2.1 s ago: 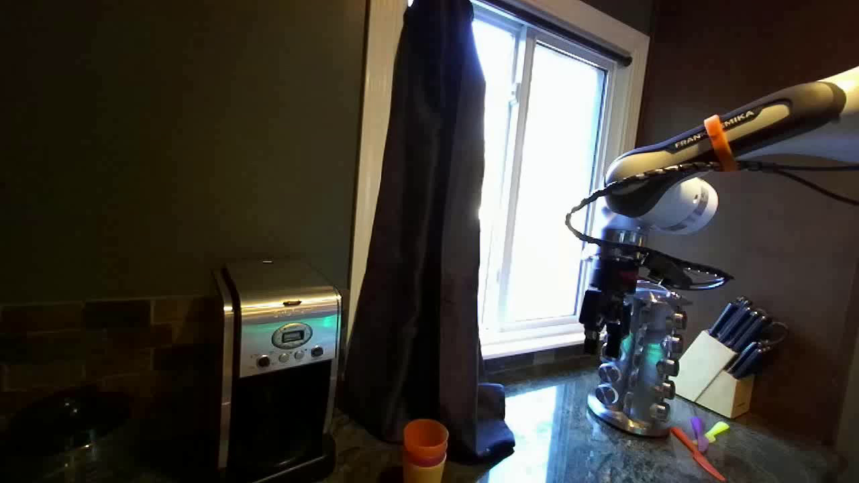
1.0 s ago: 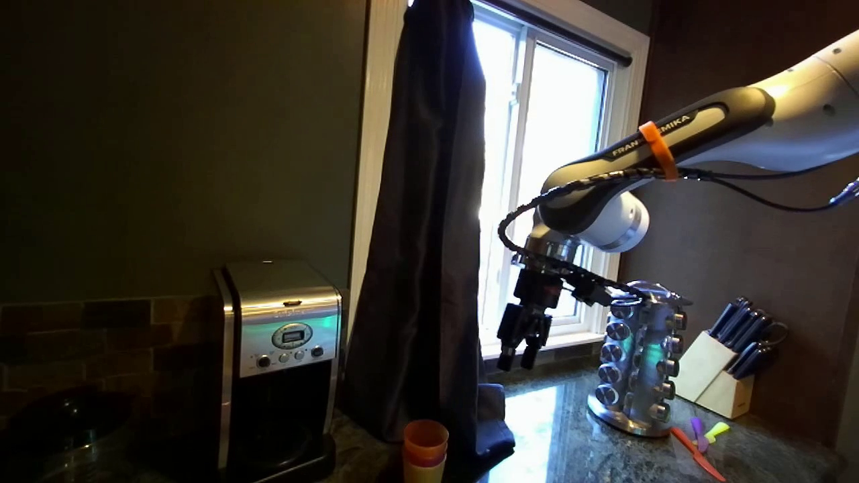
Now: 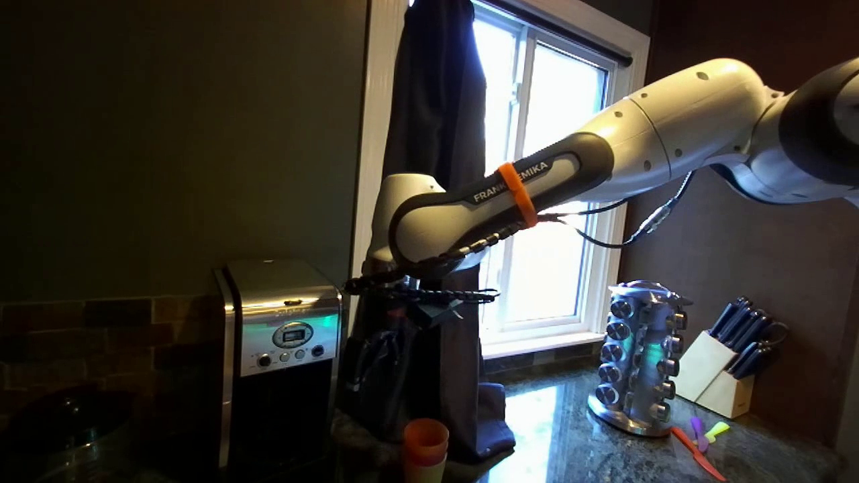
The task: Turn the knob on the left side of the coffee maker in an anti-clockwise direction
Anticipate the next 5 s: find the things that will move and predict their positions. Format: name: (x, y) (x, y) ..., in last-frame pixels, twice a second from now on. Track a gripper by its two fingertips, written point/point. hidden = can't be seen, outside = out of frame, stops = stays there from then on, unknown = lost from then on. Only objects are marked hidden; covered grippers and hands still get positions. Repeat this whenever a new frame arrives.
gripper: (387, 381)/(357, 403) (388, 378)/(356, 399) (399, 386)/(353, 407) (412, 368)/(368, 406) (410, 370)/(377, 421) (365, 356)/(335, 410) (348, 347)/(321, 402) stops

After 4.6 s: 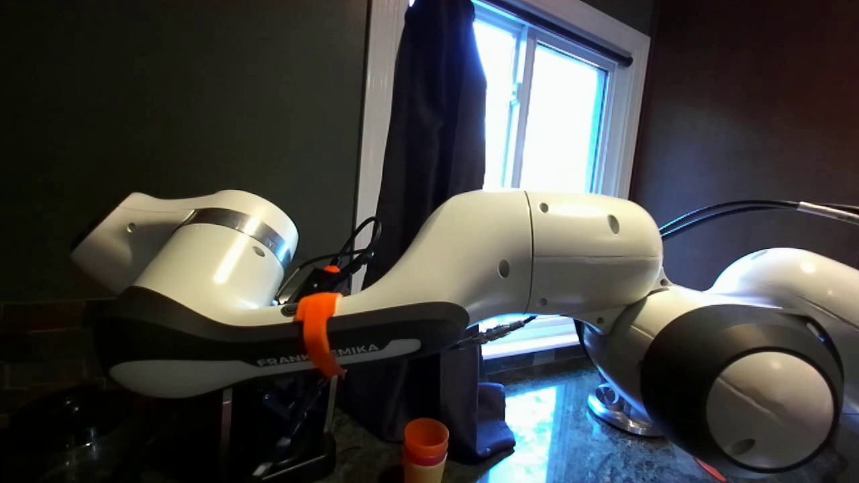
gripper: (347, 347)/(321, 403) (347, 347)/(321, 403) (347, 347)/(321, 403) (340, 350)/(313, 405) (325, 354)/(293, 409) (323, 351)/(285, 403) (324, 349)/(285, 400) (324, 349)/(285, 400) (324, 349)/(286, 400) (322, 343)/(281, 391) (300, 350)/(264, 388)

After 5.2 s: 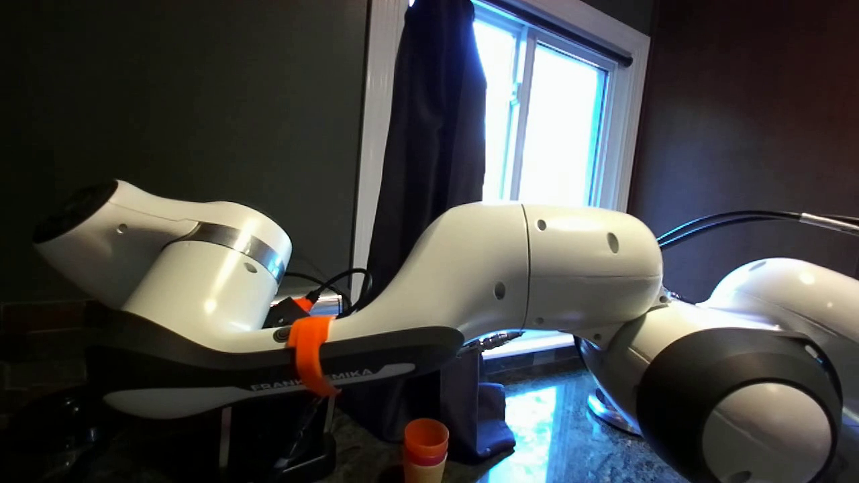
silver and black coffee maker: (277, 372) (277, 372) (277, 372) (277, 372) (277, 372) (275, 372) (274, 372) (271, 372) (264, 372) (257, 372) (252, 372)
gripper: (291, 356)/(265, 382) (280, 356)/(264, 371) (275, 356)/(264, 365) (271, 359)/(266, 363) (271, 359)/(266, 363) (268, 358)/(265, 362) (264, 355)/(261, 360) (258, 354)/(257, 359) (244, 355)/(245, 359) (227, 356)/(229, 360) (223, 347)/(230, 359)

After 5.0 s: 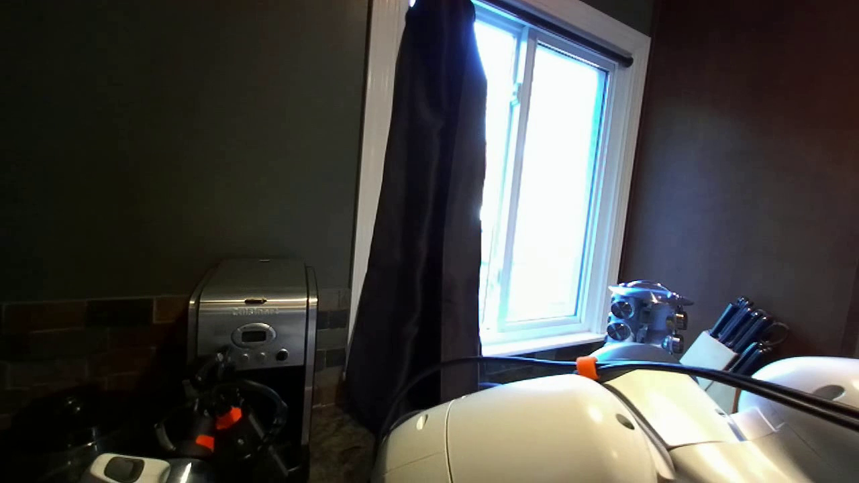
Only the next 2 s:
gripper: (223, 347)/(230, 359) (229, 325)/(249, 358) (239, 322)/(264, 363) (261, 311)/(286, 358) (281, 290)/(302, 343)

